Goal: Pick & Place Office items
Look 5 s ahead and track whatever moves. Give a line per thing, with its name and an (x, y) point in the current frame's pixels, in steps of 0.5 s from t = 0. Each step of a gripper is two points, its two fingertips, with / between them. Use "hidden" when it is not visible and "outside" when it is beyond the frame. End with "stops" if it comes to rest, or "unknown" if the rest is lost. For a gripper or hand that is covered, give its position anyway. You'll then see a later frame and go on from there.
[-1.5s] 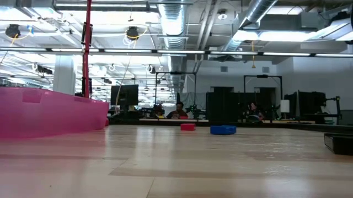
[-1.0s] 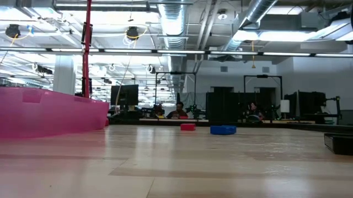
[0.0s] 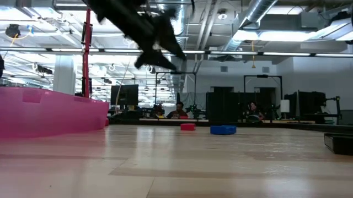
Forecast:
small red box: (188, 127) (188, 127) (188, 127) (189, 127) (189, 127) (185, 121) (164, 80) (70, 44) hidden hidden hidden
robot's left gripper: (176, 70)/(184, 60) (185, 107)/(195, 103) (178, 121)/(190, 121) (182, 124)/(197, 122) (180, 134)/(195, 133) (176, 132)/(185, 132) (164, 82)/(171, 78) (68, 49)/(71, 36) outside outside outside

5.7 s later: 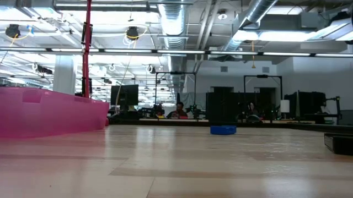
robot's left gripper: outside outside (148, 45)/(140, 16) (212, 50)/(222, 37) (220, 97)/(238, 91) (205, 114)/(224, 111) (207, 111)/(225, 107) (213, 30)/(221, 7) outside outside outside
robot's right gripper: outside outside (277, 20)/(280, 17) (291, 1)/(290, 4) outside outside outside outside (262, 37)/(260, 40) (235, 99)/(246, 102) (244, 120)/(255, 124)

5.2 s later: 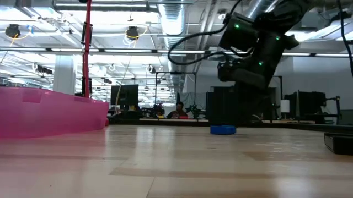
small blue box: (223, 130) (217, 130) (216, 130) (216, 130) (216, 130) (216, 130) (220, 130) (227, 129) (216, 95) (200, 52) (187, 15)
robot's left gripper: outside outside outside outside outside outside outside outside outside (151, 22)/(149, 24) (168, 4)/(171, 6)
robot's right gripper: (234, 125)/(237, 126) (224, 123)/(217, 116) (232, 125)/(214, 118) (227, 130)/(207, 123) (228, 137)/(210, 133) (235, 137)/(217, 135) (235, 137)/(225, 137) (243, 137)/(232, 137) (217, 70)/(209, 66) (209, 46)/(204, 42) (199, 29)/(194, 27)

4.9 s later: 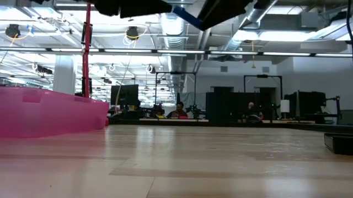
small blue box: (188, 18) (181, 6) (176, 2) (175, 2) (174, 2) (173, 1) (173, 2) hidden hidden hidden hidden
robot's left gripper: (168, 7)/(171, 9) (167, 3)/(172, 4) outside outside outside outside outside (118, 7)/outside outside outside outside
robot's right gripper: (200, 30)/(196, 27) (188, 16)/(184, 16) (182, 9)/(178, 9) (179, 7)/(175, 8) (177, 6)/(174, 7) (177, 6)/(174, 7) (177, 6)/(174, 8) (193, 20)/(191, 21) (207, 2)/(204, 9) outside outside

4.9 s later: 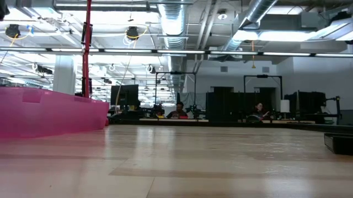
small black box: (341, 144) (341, 144) (341, 144) (343, 144) (345, 144) (349, 144) (291, 107) hidden hidden hidden hidden
robot's left gripper: outside outside outside outside outside outside outside (136, 20)/(130, 8) outside outside outside
robot's right gripper: outside outside (266, 59)/(260, 61) outside/(340, 83) outside/(309, 104) outside (302, 125)/(275, 117) outside outside outside outside

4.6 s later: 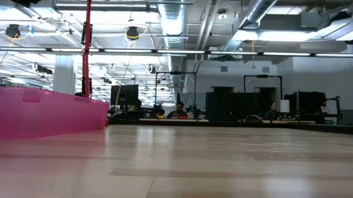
small black box: hidden hidden (251, 7) (250, 8) (250, 8) (251, 8) (235, 7) (143, 14) (58, 26) hidden hidden
robot's left gripper: outside outside outside outside outside outside outside (133, 17)/(136, 18) (69, 16)/outside outside outside

